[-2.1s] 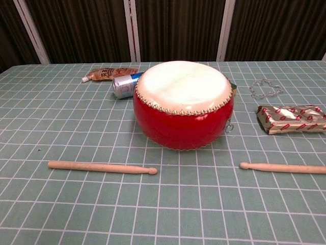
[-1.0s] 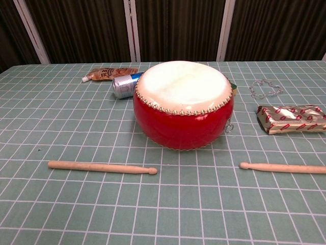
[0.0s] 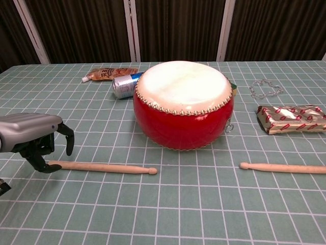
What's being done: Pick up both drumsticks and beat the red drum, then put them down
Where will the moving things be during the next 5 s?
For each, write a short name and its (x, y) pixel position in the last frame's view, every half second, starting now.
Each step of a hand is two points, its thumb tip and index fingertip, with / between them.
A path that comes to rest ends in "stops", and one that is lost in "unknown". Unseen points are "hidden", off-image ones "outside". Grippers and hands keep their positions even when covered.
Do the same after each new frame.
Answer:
wooden drumstick: (102, 167) (103, 168) (103, 168) (103, 136) (73, 86) (52, 61) (45, 62) (45, 65) (42, 66) (41, 64) (42, 55)
wooden drumstick: (292, 168) (292, 168) (292, 168) (292, 168) (292, 168) (292, 168) (292, 168) (292, 168) (293, 168) (295, 158) (303, 112)
left robot hand: (61, 167)/(69, 155) (75, 169)/(81, 161) (77, 173)/(79, 164) (76, 140)/(77, 131) (44, 94)/(46, 83) (24, 72)/(26, 60) (18, 72)/(20, 61) (18, 76)/(21, 64) (14, 76)/(17, 64) (13, 74)/(16, 62) (14, 66)/(15, 55)
right robot hand: outside outside outside outside outside outside (325, 170)/(323, 153) (321, 174)/(317, 158) (319, 173)/(318, 163) (321, 173)/(320, 164) outside

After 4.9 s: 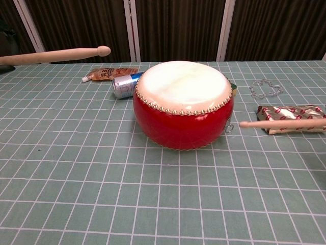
wooden drumstick: (42, 58) (41, 45) (57, 46) (96, 29) (103, 6) hidden hidden hidden hidden (138, 7) (132, 51)
wooden drumstick: (299, 123) (317, 67) (303, 36) (290, 35) (279, 37) (263, 33) (248, 51) (246, 64) (263, 42) (290, 31) (303, 40)
left robot hand: (14, 68)/(15, 57) (13, 58)/(14, 46) (34, 56)/(33, 44) (71, 41)/(69, 30) (79, 19)/(76, 9) (79, 6)/(76, 2) outside (67, 4)/(65, 0) (78, 8)/(76, 2) (105, 18)/(104, 7) (106, 55)/(110, 43)
right robot hand: outside outside outside (314, 47)/(316, 36) (301, 51)/(304, 40) (284, 45)/(287, 33) (273, 57)/(274, 47) (275, 63)/(273, 54) (283, 45)/(282, 34) outside outside

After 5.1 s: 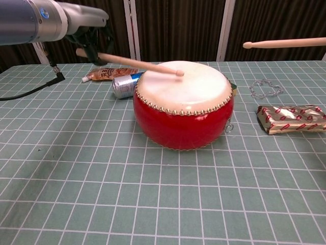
wooden drumstick: (130, 62) (131, 51) hidden hidden hidden (108, 0) (125, 0) (165, 15) (142, 59) (129, 42) (73, 36)
wooden drumstick: (305, 42) (305, 42) (281, 32) (250, 35) (230, 64) (242, 72) (278, 38) (301, 36) (309, 45) (306, 43) (306, 65)
left robot hand: (105, 63)/(110, 52) (104, 59)/(107, 47) outside outside outside (90, 8)/(88, 0) (105, 9)/(103, 0) (133, 24)/(133, 12) (116, 63)/(120, 51) (102, 51)/(104, 38) (47, 54)/(45, 39)
right robot hand: outside outside outside (272, 46)/(274, 34) (254, 71)/(255, 60) (270, 74)/(269, 65) (307, 44)/(308, 32) outside outside outside outside

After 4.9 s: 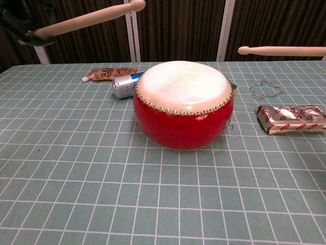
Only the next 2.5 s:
wooden drumstick: (81, 22) (39, 92) (58, 135) (76, 153) (84, 161) (87, 163)
wooden drumstick: (303, 51) (318, 118) (322, 155) (321, 173) (323, 202) (323, 213)
left robot hand: (55, 40)/(53, 25) (14, 109)/(13, 95) (35, 145)/(35, 134) (47, 162)/(52, 147) (39, 169)/(56, 140) (20, 111)/(29, 82)

